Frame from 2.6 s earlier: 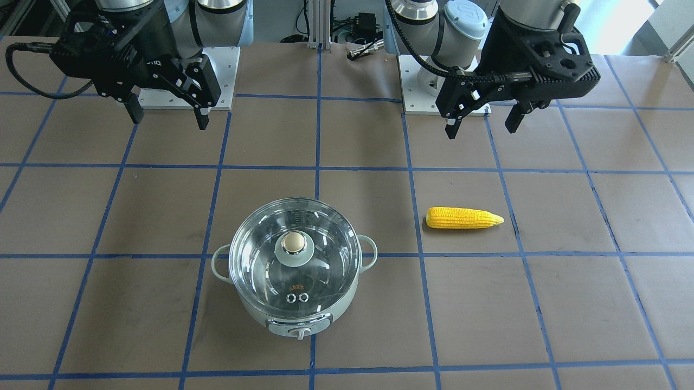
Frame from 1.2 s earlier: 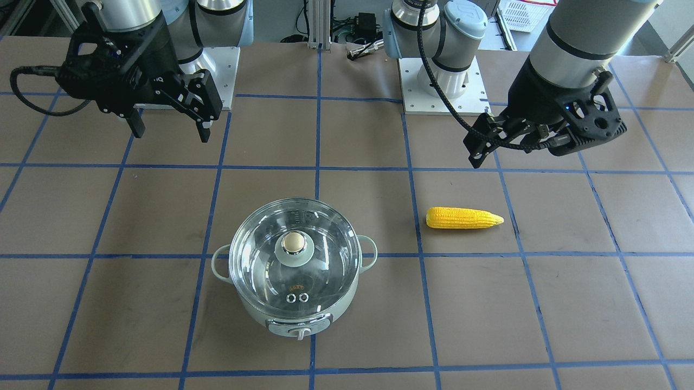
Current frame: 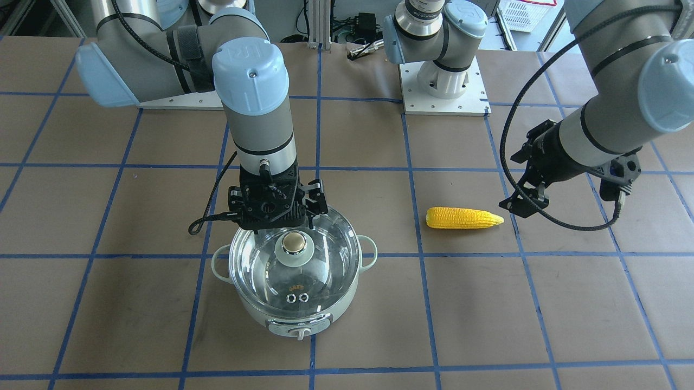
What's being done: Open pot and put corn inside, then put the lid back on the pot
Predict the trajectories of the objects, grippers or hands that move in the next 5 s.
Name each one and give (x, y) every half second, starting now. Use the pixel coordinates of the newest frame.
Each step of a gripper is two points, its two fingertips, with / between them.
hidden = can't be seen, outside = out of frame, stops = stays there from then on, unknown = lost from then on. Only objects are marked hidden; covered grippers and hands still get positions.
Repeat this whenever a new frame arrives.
glass pot lid with knob: (295, 256) (295, 256) (295, 256) (295, 256) (295, 256) (272, 238) (233, 207) (194, 176) (178, 159) (175, 149) (173, 147)
yellow corn cob: (463, 218) (463, 218) (463, 218) (463, 218) (463, 218) (463, 218) (464, 217) (465, 217) (468, 216) (472, 216) (422, 226)
robot's left gripper: (514, 163)/(504, 206) (478, 189)/(478, 230) (467, 202)/(472, 241) (459, 205)/(464, 242) (453, 206)/(456, 241) (463, 203)/(466, 239) (465, 204)/(468, 236) (462, 212)/(465, 228) (481, 207)/(485, 224) (491, 212)/(494, 227) (426, 226)/(429, 242)
robot's right gripper: (310, 228)/(259, 232) (305, 246)/(256, 244) (319, 254)/(270, 252) (319, 254)/(272, 252) (312, 255)/(279, 253) (308, 255)/(282, 254) (297, 240)/(268, 239) (211, 175)/(179, 173) (186, 146)/(155, 144) (185, 140)/(154, 139) (184, 141)/(152, 139)

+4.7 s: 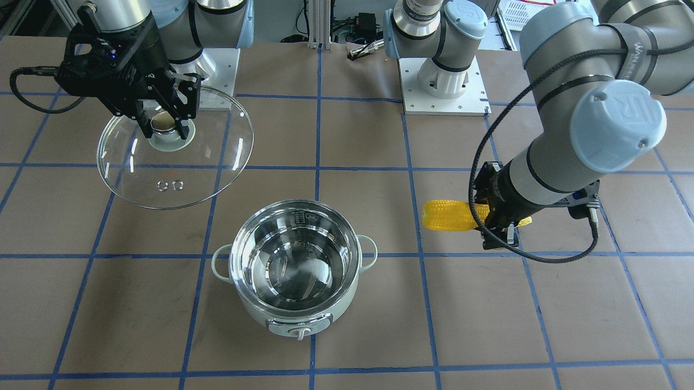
glass pot lid with knob: (175, 146) (172, 147) (171, 147) (170, 147) (171, 147) (171, 147) (171, 147) (171, 147) (168, 149) (168, 165) (182, 195)
yellow corn cob: (474, 216) (396, 231) (348, 242) (313, 251) (307, 256) (302, 260) (299, 265) (297, 270) stops
robot's left gripper: (475, 214)/(479, 229) (398, 231)/(400, 246) (342, 242)/(342, 257) (316, 251)/(317, 266) (311, 254)/(311, 268) (307, 260)/(308, 275) (305, 265)/(306, 278) (306, 259)/(308, 284) (307, 244)/(310, 289) (316, 237)/(308, 282) (397, 219)/(390, 266)
robot's right gripper: (185, 140)/(154, 139) (182, 141)/(151, 140) (180, 141)/(149, 140) (180, 141)/(149, 140) (182, 141)/(150, 140) (182, 141)/(150, 140) (182, 141)/(151, 140) (181, 141)/(150, 139) (181, 141)/(149, 140) (169, 152)/(136, 150) (167, 159)/(133, 157)

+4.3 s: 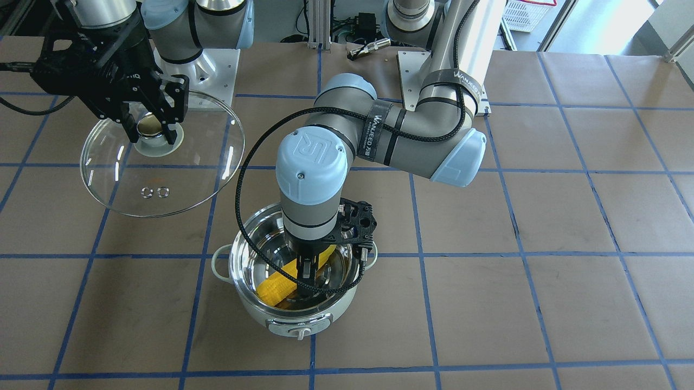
glass pot lid with knob: (163, 153) (176, 183) (190, 214) (213, 237) (245, 255) (269, 265) (279, 262) (289, 259) (295, 257) stops
robot's left gripper: (311, 241)/(308, 286) (358, 230)/(351, 277) (442, 198)/(428, 242) (476, 168)/(440, 197) (498, 151)/(455, 172) (513, 150)/(465, 166) (515, 152)/(463, 162) stops
robot's right gripper: (172, 146)/(140, 145) (168, 155)/(134, 153) (179, 191)/(144, 190) (245, 240)/(212, 238) (277, 258)/(247, 256) (280, 262)/(250, 260) (294, 257)/(266, 254) (303, 254)/(276, 250) (308, 252)/(282, 249) stops

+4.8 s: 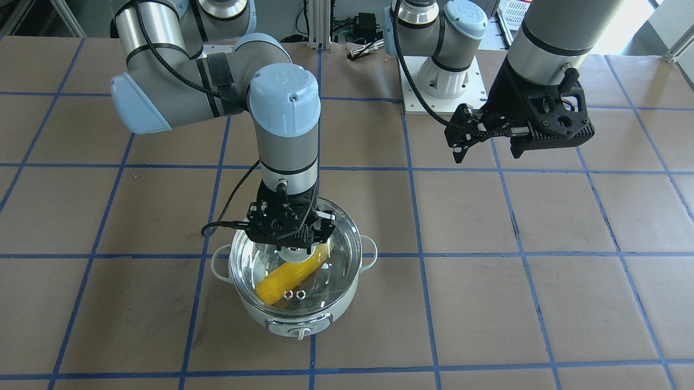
robot's right gripper: (308, 253)/(282, 249) (308, 252)/(282, 249) (308, 255)/(282, 252) (308, 257)/(282, 254) (308, 257)/(282, 254) (307, 257)/(282, 254) (308, 256)/(283, 253) (308, 258)/(282, 255) (315, 252)/(265, 249) (262, 208)/(206, 202) (207, 142)/(148, 133)

